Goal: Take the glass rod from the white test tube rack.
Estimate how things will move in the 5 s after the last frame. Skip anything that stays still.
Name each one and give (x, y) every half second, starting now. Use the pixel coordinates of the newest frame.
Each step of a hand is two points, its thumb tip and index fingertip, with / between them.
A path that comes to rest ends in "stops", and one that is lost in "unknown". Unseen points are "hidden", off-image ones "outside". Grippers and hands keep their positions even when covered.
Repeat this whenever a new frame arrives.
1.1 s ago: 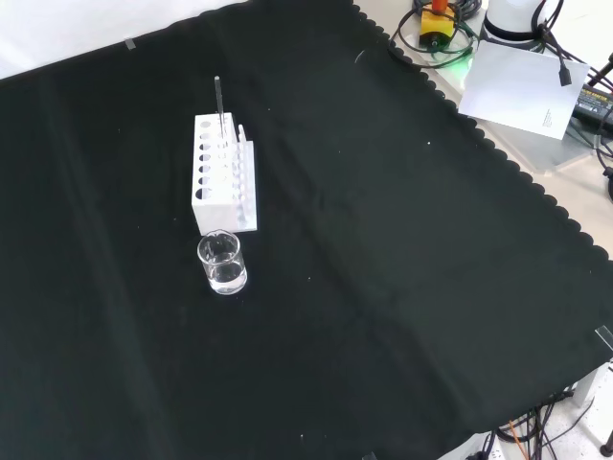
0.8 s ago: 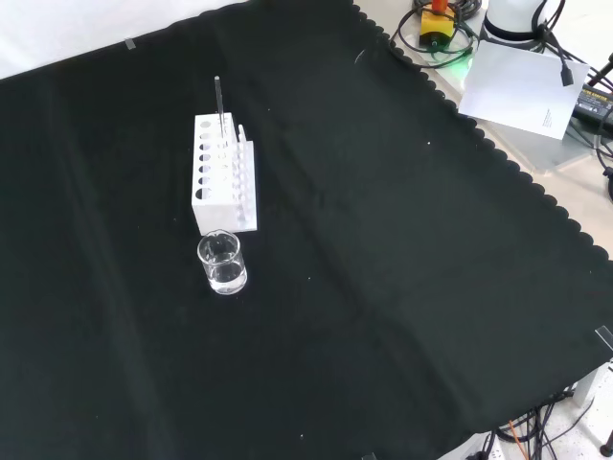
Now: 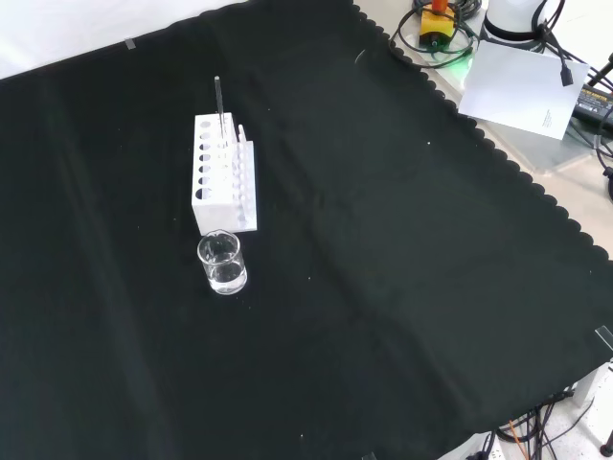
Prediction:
white and black robot hand: outside outside outside (255, 6)/(190, 0) (250, 20)/(185, 9) (243, 57)/(184, 53) (236, 86)/(189, 89) (231, 92)/(197, 95) (229, 93)/(206, 94) (229, 96)/(210, 96) (232, 96)/(213, 97)

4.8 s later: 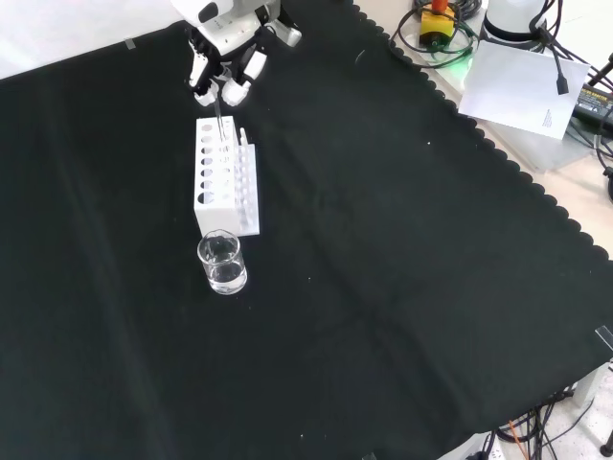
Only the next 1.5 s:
clear glass rod: (220, 125) (225, 120) (227, 93) (229, 65)
white and black robot hand: (231, 99)/(208, 100) (234, 92)/(220, 94) (238, 57)/(224, 57) (242, 23)/(227, 20)

